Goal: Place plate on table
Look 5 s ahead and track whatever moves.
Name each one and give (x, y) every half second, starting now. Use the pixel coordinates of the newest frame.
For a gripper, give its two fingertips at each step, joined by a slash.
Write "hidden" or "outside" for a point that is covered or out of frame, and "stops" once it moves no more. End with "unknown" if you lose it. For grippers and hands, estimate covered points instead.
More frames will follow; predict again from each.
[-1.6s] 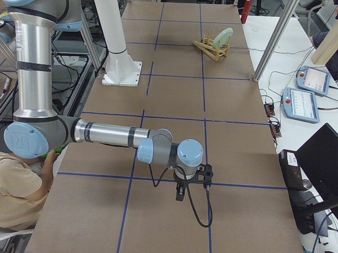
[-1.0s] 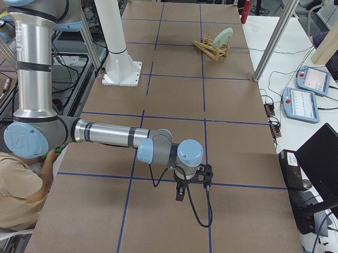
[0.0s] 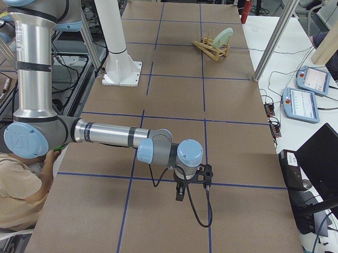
pale green plate: (222, 38) (222, 38) (222, 38) (222, 38) (222, 38) (222, 38) (222, 38) (223, 32) (223, 21) (213, 23) (195, 38)
right gripper: outside outside outside (218, 30)/(224, 25) (220, 31)/(226, 27) (222, 31)/(228, 28) (225, 31)/(228, 29) (227, 25)/(228, 23) (227, 11)/(229, 10) (218, 15)/(220, 14) (202, 35)/(203, 35)

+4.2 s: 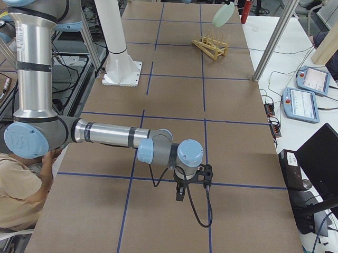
pale green plate: (223, 14) (205, 30) (187, 45) (174, 56) (176, 56) (178, 56) stops
right gripper: (228, 4)/(229, 3) (211, 24)/(212, 24) (194, 44)/(195, 45) (183, 57)/(184, 58) (188, 54)/(189, 53) (194, 50)/(195, 48) outside outside outside outside outside

